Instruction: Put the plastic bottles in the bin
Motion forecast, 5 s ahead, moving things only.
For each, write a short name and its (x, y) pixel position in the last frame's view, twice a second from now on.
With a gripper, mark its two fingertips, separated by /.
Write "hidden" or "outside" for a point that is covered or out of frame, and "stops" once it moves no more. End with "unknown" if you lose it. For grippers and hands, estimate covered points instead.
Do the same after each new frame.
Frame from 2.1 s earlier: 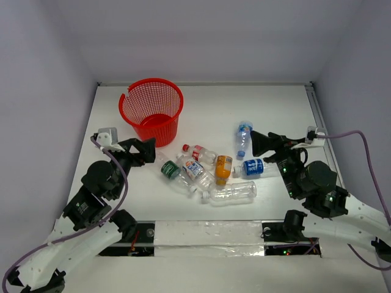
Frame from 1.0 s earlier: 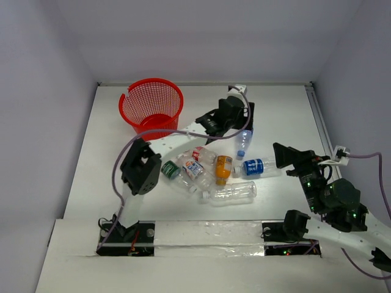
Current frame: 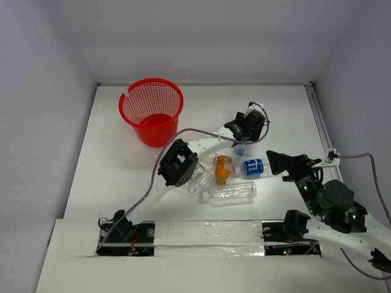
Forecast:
clear bottle with blue cap and colourful label: (246, 136) (246, 123) (203, 102) (164, 110) (139, 118) (136, 119) (147, 113) (144, 87) hidden (148, 112) (147, 114)
clear bottle with dark blue label: (260, 167) (260, 167) (260, 167) (260, 167) (260, 167) (261, 160) (275, 136) (259, 120) (225, 101) (185, 82) (163, 92)
left gripper: (238, 118)/(258, 134) (236, 106)/(257, 120) (195, 90)/(212, 92) (154, 104)/(171, 100) (128, 115)/(145, 109) (124, 115)/(141, 110) (134, 107)/(153, 102) (125, 78)/(144, 73) (121, 86)/(157, 72) (116, 116)/(143, 108) (127, 142)/(152, 143)
right gripper: (266, 152)/(271, 151) (263, 164)/(272, 163) (263, 167)/(286, 154) (262, 161)/(284, 160) (260, 154)/(281, 177) (261, 146)/(277, 166) (272, 126)/(285, 143) (259, 110)/(271, 128) (221, 93)/(239, 108) (178, 77)/(192, 82) (155, 86)/(169, 87)

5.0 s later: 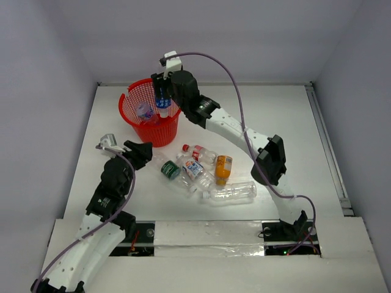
clear bottle with dark blue label: (163, 92) (159, 110) stops
clear bottle with green label: (173, 172) (173, 172) (173, 172) (173, 172) (167, 165) (145, 144) (123, 109) (130, 91) (136, 97) (141, 106) (141, 111)
clear bottle with white, blue and orange label: (197, 172) (197, 172) (197, 172) (197, 172) (197, 172) (197, 172) (196, 173) (195, 175) (191, 168) (186, 150) (176, 100)
large clear unlabelled bottle: (230, 192) (230, 192) (230, 192) (230, 192) (230, 192) (230, 192) (230, 192) (230, 191) (227, 189) (225, 186) (226, 184)
left gripper: (127, 142)/(152, 143) (143, 150)/(164, 166) (147, 148)/(160, 172) (149, 148)/(159, 170) (140, 145)/(152, 165) (122, 130)/(133, 148) (102, 93)/(118, 106) (99, 70)/(132, 61) (108, 73)/(145, 64) (110, 81)/(150, 71) (93, 101)/(131, 87)
right gripper: (155, 86)/(169, 87) (158, 100)/(172, 99) (183, 114)/(205, 124) (195, 156)/(215, 158) (194, 167)/(211, 166) (190, 171)/(205, 167) (186, 174)/(199, 169) (182, 181)/(194, 174) (181, 173)/(194, 168) (178, 156)/(192, 153) (170, 109)/(183, 109)

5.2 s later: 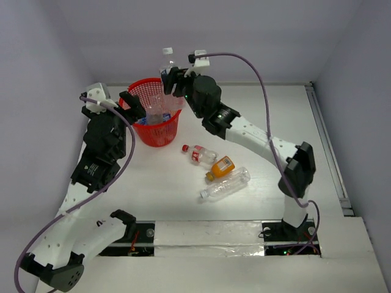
clear bottle with white, blue and orange label: (172, 80) (160, 90) (156, 107) (158, 106) stops
large clear unlabelled bottle: (227, 184) (227, 184) (227, 184) (227, 184) (227, 184) (227, 184) (228, 185) (210, 171) (189, 159) (182, 155) (181, 146)
left gripper: (86, 109)/(124, 93) (95, 108)/(130, 97) (130, 103)/(152, 105) (176, 129)/(191, 140) (222, 159)/(233, 183) (223, 161)/(238, 193) (224, 161)/(236, 194) (201, 155)/(217, 172) (178, 149)/(197, 155) (170, 144)/(190, 149) (171, 134)/(189, 140)
right gripper: (166, 90)/(179, 92) (156, 94)/(167, 96) (164, 93)/(176, 98) (205, 112)/(215, 125) (240, 144)/(253, 161) (253, 146)/(265, 166) (256, 143)/(269, 164) (247, 144)/(260, 161) (228, 156)/(241, 166) (219, 162)/(232, 169) (223, 164)/(234, 172)

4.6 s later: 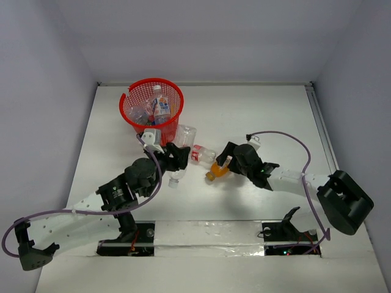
large clear unlabelled bottle: (182, 154) (181, 145) (176, 126) (162, 102) (145, 86) (141, 84) (144, 95) (145, 101) (142, 99) stops
small orange bottle: (219, 168) (221, 175) (217, 175) (216, 175) (220, 176) (224, 174) (228, 169) (232, 163) (225, 145) (198, 99) (174, 85)
left gripper: (170, 143)/(190, 148) (171, 132)/(189, 139) (166, 113)/(184, 120) (149, 88)/(168, 93) (127, 71)/(148, 67) (121, 67)/(145, 58) (125, 78)/(151, 68) (121, 87)/(151, 71) (127, 68)/(146, 62) (119, 101)/(134, 99) (120, 139)/(134, 138)
right gripper: (219, 162)/(232, 169) (224, 165)/(234, 173) (219, 164)/(235, 170) (213, 171)/(230, 174) (213, 177)/(229, 179) (217, 176)/(233, 180) (220, 170)/(237, 175) (224, 163)/(241, 171) (216, 147)/(235, 156) (188, 101)/(207, 112) (165, 90)/(181, 96)

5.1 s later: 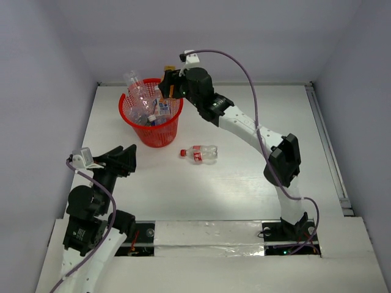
small orange bottle: (169, 84) (169, 101) (169, 108) stops
small clear bottle with red cap and label: (200, 153) (200, 153) (200, 153) (200, 154) (196, 157) (191, 163) (156, 109) (139, 93) (144, 104) stops
left gripper: (121, 146)/(135, 145) (119, 147)/(133, 146) (119, 148)/(133, 146) (119, 148)/(133, 146) (119, 148)/(133, 146) (118, 148)/(132, 147) (115, 150)/(129, 147) (114, 150)/(128, 148) (114, 150)/(128, 148) (113, 150)/(127, 148) (114, 150)/(131, 146)
right gripper: (161, 90)/(177, 94) (175, 98)/(185, 104) (192, 120)/(204, 125) (197, 148)/(213, 143) (195, 159)/(210, 154) (192, 170)/(208, 166) (158, 120)/(177, 123) (138, 106)/(152, 109) (140, 112)/(156, 115) (148, 112)/(164, 114) (204, 105)/(209, 104)

